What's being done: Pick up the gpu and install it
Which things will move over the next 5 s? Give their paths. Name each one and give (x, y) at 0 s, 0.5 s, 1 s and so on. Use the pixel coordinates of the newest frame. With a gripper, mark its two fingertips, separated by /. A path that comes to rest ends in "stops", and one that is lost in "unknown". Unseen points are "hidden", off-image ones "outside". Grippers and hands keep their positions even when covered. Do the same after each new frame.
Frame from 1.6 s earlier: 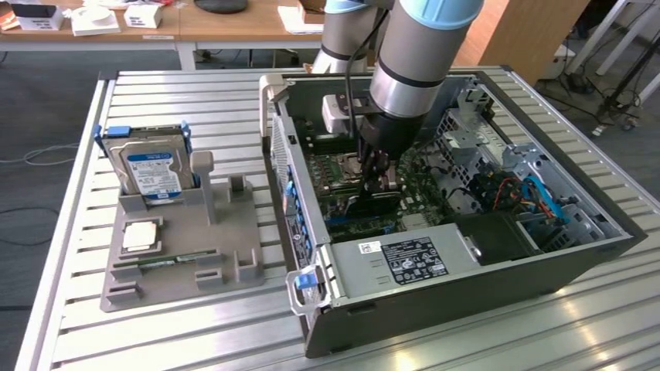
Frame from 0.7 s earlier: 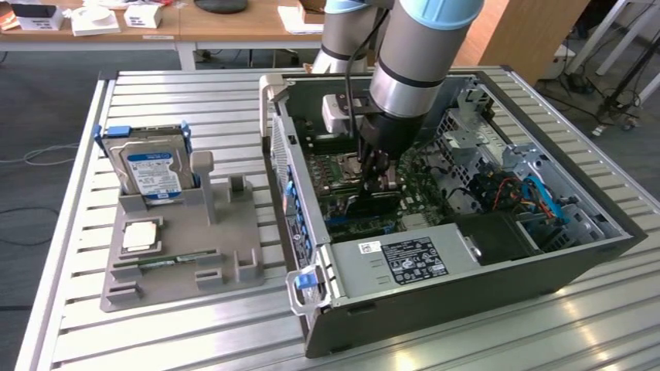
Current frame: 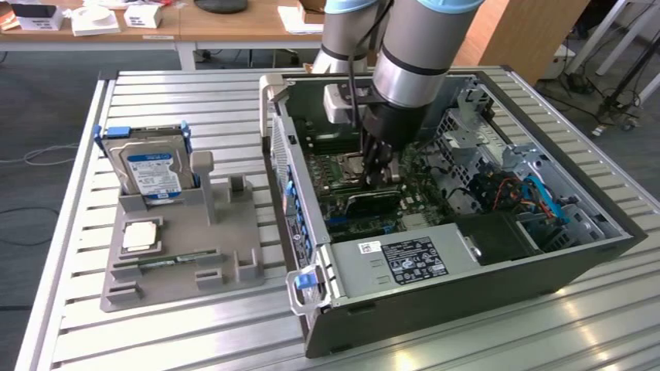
black robot gripper: (370, 188)/(368, 184) (369, 186)/(367, 183) (366, 186)/(364, 183) (362, 186)/(360, 183) (357, 187)/(355, 183) (353, 187)/(351, 183) (350, 187)/(348, 184) (347, 187)/(345, 184) (343, 187)/(341, 184) (340, 186)/(338, 183) (337, 185)/(334, 182)

